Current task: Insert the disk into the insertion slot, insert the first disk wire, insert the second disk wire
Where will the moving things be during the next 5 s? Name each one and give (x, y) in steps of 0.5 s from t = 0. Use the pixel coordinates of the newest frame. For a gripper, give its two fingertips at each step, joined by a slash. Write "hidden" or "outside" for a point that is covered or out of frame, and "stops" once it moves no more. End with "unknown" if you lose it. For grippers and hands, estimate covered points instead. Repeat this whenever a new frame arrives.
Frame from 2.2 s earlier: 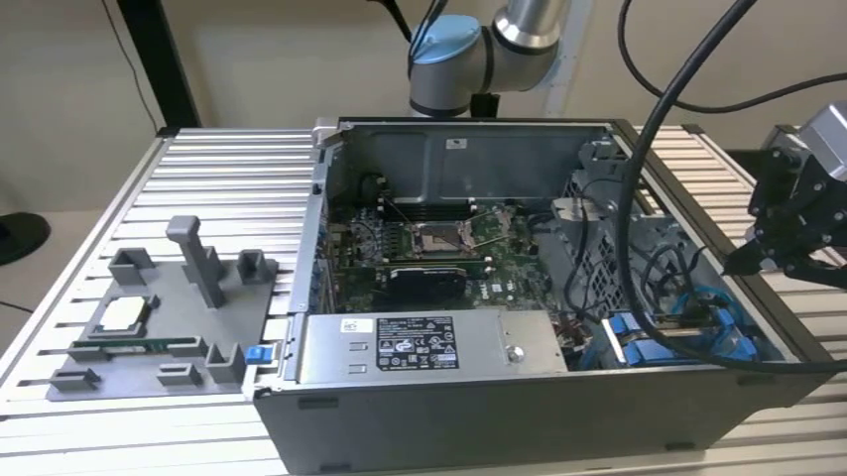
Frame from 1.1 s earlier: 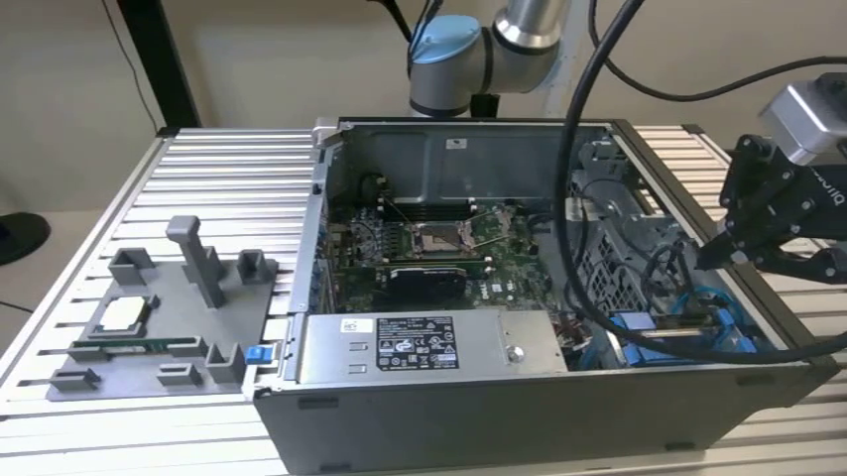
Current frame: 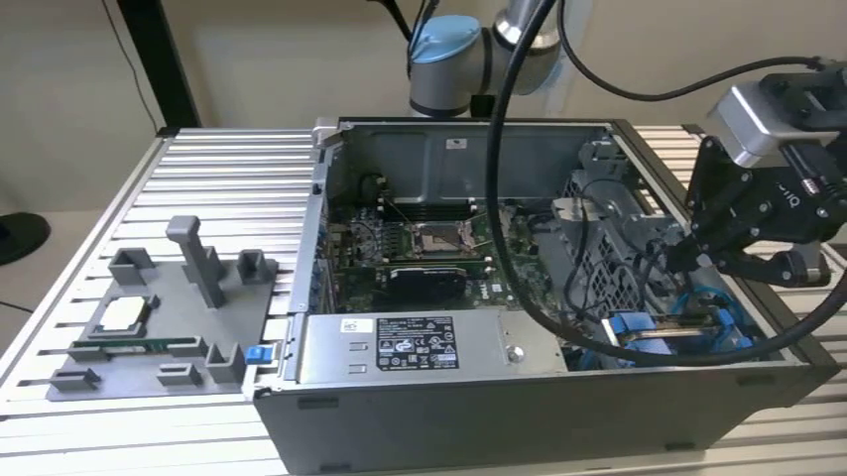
gripper: (680, 262)/(680, 262) (681, 266)/(681, 266) (683, 272)/(683, 272) (686, 279)/(686, 279) (687, 284)/(687, 284) (687, 284)/(687, 284) (686, 285)/(686, 285) (682, 289)/(682, 289) (676, 293)/(676, 293) stops

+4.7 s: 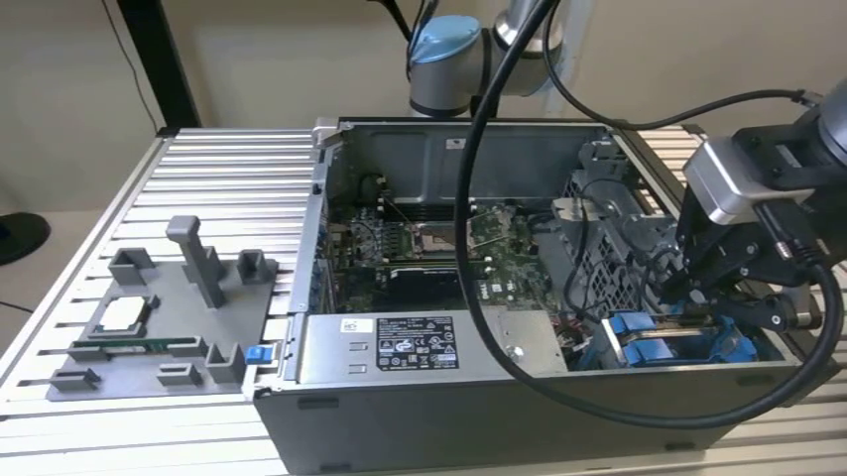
black disk wire: (647, 274) (648, 273) (648, 272) (648, 272) (648, 271) (651, 269) (654, 267) (656, 264) stops

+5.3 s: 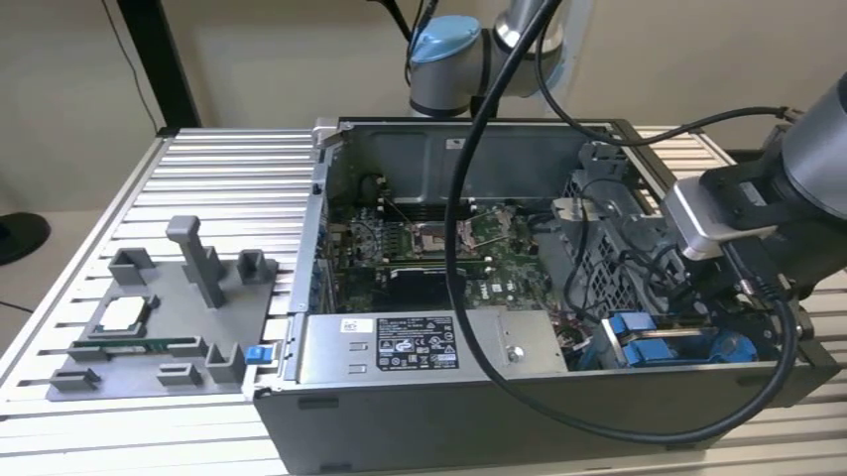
gripper: (684, 302)/(684, 302) (685, 304)/(685, 304) (687, 305)/(687, 305) (685, 308)/(685, 308) (683, 309)/(683, 309) (683, 308)/(683, 308) (683, 307)/(683, 307) (681, 311)/(681, 311) (669, 257)/(716, 347) (677, 243)/(727, 335) (685, 230)/(737, 323)

